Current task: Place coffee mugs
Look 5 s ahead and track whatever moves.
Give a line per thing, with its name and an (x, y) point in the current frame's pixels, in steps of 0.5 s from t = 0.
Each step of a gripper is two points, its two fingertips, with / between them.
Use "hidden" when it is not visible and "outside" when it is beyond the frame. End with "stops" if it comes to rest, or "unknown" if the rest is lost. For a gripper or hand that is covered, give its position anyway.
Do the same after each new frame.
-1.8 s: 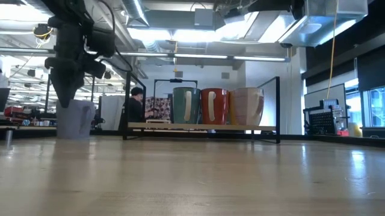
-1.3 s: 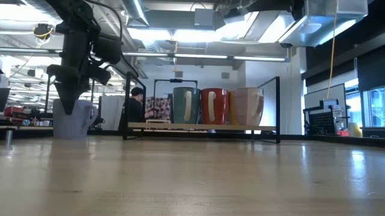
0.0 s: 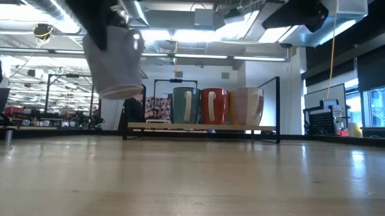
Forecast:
lavender faceted mug: (115, 63) (169, 85) (176, 105) (178, 113) (177, 113) (177, 113) (174, 114) (173, 114) (182, 110) (193, 101) (203, 88)
robot's left gripper: (107, 51)/(106, 50) (160, 76)/(158, 75) (154, 102)/(151, 101) (153, 86)/(140, 83) outside outside outside outside outside outside outside
robot's right gripper: outside/(264, 25) (326, 10)/(309, 45) (343, 15)/(320, 51) (347, 5)/(321, 46) (272, 40)/(261, 74) (183, 81)/(194, 102) (159, 86)/(174, 103) (151, 101)/(161, 109) (153, 106)/(154, 107) (163, 80)/(163, 81) (185, 73)/(186, 73)

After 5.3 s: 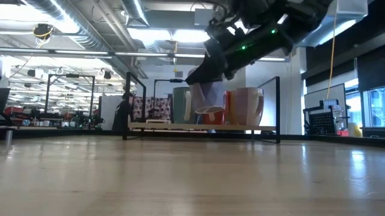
lavender faceted mug: (206, 91) (215, 101) (216, 103) (217, 105) (217, 107) (217, 107) (217, 107) (217, 107) (219, 107) (223, 107) (223, 107)
robot's right gripper: (186, 82)/(187, 82) (195, 96)/(196, 96) (198, 98)/(198, 98) (200, 102)/(201, 102) (202, 106)/(206, 105) (197, 90)/(202, 90) (185, 77)/(191, 77) (189, 91)/(194, 90) (199, 96)/(203, 95) (213, 98)/(216, 97) (202, 72)/(205, 72)

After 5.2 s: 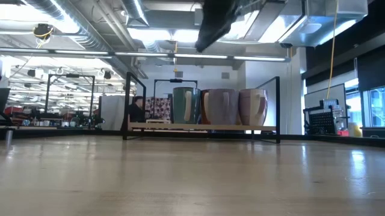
orange faceted mug: hidden hidden hidden hidden hidden hidden hidden hidden hidden (105, 108) (122, 108)
robot's left gripper: outside outside outside outside outside outside outside outside (83, 94)/(81, 94) (142, 99)/(140, 99) (151, 105)/(148, 104)
robot's right gripper: (197, 51)/(199, 53) (221, 15)/(222, 29) outside outside outside outside outside outside (304, 31)/(298, 48) (291, 37)/(288, 59) (303, 32)/(295, 67)

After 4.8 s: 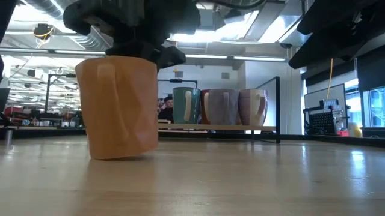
orange faceted mug: (119, 107) (126, 110) (126, 110) (126, 110) (126, 110) (136, 107) (155, 95) (172, 86) (181, 91) (184, 98) (185, 102)
robot's left gripper: (145, 105)/(143, 105) (156, 103)/(150, 102) (159, 22)/(154, 15) outside outside outside outside outside outside outside outside
robot's right gripper: (299, 33)/(293, 66) (315, 33)/(301, 69) outside/(265, 42) (167, 57)/(170, 92) (80, 90)/(108, 108) (95, 91)/(97, 92) (123, 69)/(123, 69) (152, 64)/(152, 64) (165, 85)/(165, 85) (167, 92)/(167, 92) (169, 99)/(169, 99)

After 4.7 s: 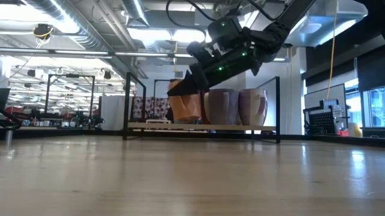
robot's right gripper: (168, 93)/(168, 93) (169, 100)/(169, 100) (174, 105)/(176, 105) (181, 95)/(185, 96) (186, 68)/(190, 71) (162, 62)/(168, 64) (165, 91)/(171, 89) (175, 96)/(181, 94) (170, 53)/(175, 55) outside/(206, 13) (266, 5)/(264, 21)

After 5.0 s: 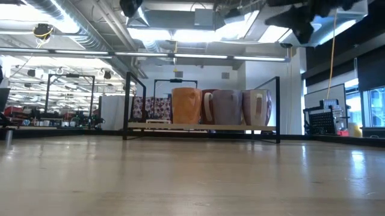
robot's left gripper: outside (166, 0)/(166, 0) (150, 10)/(150, 10) (138, 33)/(138, 33) (117, 29)/(117, 29) (107, 32)/(106, 31) (96, 40)/(95, 39) (98, 47)/(97, 46) stops
robot's right gripper: (266, 5)/(264, 21) (285, 14)/(284, 15) (292, 18)/(291, 21) (293, 18)/(291, 20) (302, 29)/(301, 31) (308, 29)/(306, 32) (316, 40)/(313, 42) (318, 43)/(315, 45) stops

